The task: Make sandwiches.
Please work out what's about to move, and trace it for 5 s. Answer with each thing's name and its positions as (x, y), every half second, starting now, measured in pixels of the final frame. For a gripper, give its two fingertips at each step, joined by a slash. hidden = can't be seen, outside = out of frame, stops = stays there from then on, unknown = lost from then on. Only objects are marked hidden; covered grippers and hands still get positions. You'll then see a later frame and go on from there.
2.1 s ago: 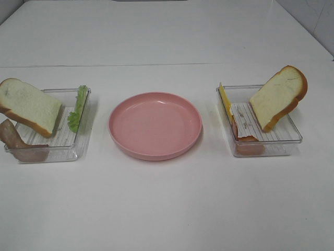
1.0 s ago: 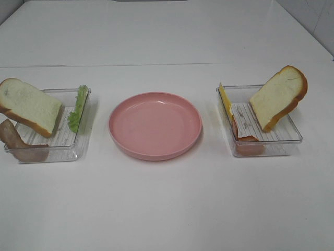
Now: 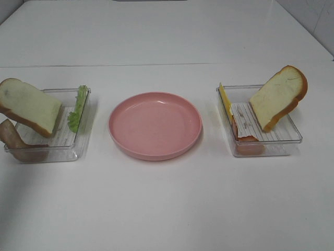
white bread slice: (29, 107) (29, 107) (29, 107) (29, 107) (29, 107) (29, 106) (27, 81) (21, 19) (95, 51) (140, 87) (156, 106)
left gripper: outside outside outside (35, 101)/(3, 99) (30, 104)/(12, 103) (25, 104)/(19, 103) (20, 76)/(14, 76) (9, 10)/(3, 9) (90, 46)/(84, 46) (139, 84)/(133, 85) (156, 102)/(150, 103)

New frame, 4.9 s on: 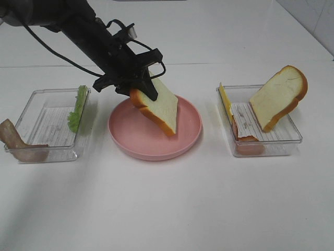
white bread slice: (155, 105) (160, 111) (164, 117) (160, 121) (157, 125) stops
green lettuce leaf: (78, 109) (78, 109) (78, 109) (78, 109) (78, 109) (78, 109) (78, 109) (78, 109) (78, 109) (77, 107) (80, 74)
left gripper: (155, 100)/(149, 101) (159, 106)/(153, 107) (163, 112)/(156, 113) (156, 112)/(127, 119) (123, 90)/(90, 89) (61, 66)/(24, 59) (36, 74)/(5, 68) (77, 91)/(44, 88) (94, 104)/(66, 101) (83, 100)/(80, 100) (81, 67)/(78, 67)

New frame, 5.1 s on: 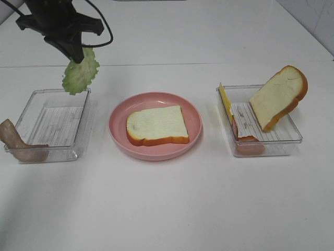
green lettuce leaf: (80, 70) (137, 70) (183, 95) (179, 105) (164, 109) (160, 116) (156, 121) (155, 122) stops
left gripper: (80, 63)/(77, 63) (135, 60)/(132, 61) (183, 87)/(180, 88) (175, 96)/(172, 96) (156, 101)/(153, 101) (149, 109)/(145, 109) (131, 113)/(126, 112) (83, 105)/(76, 102) (35, 97)/(26, 92) (12, 108)/(0, 103) (25, 129)/(0, 125)

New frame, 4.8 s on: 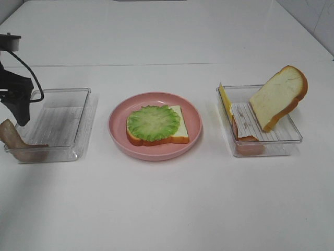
brown bacon strip: (21, 145) (21, 145) (21, 145) (21, 145) (21, 145) (22, 145) (22, 143) (31, 104) (78, 71) (143, 85) (180, 98)
left gripper: (23, 126)/(0, 122) (29, 134)/(0, 130) (32, 135)/(0, 132) (32, 139)/(0, 136) (26, 142)/(2, 139) (19, 141)/(11, 140) (13, 138)/(9, 137) (19, 97)/(15, 98) (69, 65)/(65, 66) (138, 79)/(135, 80) (178, 91)/(175, 93)

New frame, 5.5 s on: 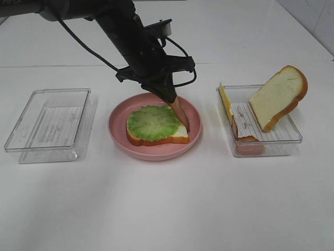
brown bacon strip: (176, 108) (163, 112) (157, 115) (156, 118) stops
left gripper: (173, 102)/(170, 103) (151, 105)/(148, 106) (144, 111)/(141, 111) (147, 102)/(131, 100) (153, 83)/(115, 76) outside outside outside outside outside outside

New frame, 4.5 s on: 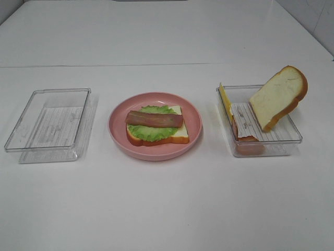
reddish bacon strip: (243, 141) (243, 141) (243, 141) (243, 141) (243, 141) (243, 141) (243, 141) (243, 141) (243, 141) (237, 129) (222, 104)
right gripper: outside outside outside outside (312, 104)/(333, 111) (235, 117)/(281, 122) (212, 125)/(256, 129) (215, 129)/(248, 131) (221, 132)/(242, 133) (221, 121)/(234, 122) (214, 94)/(223, 96)

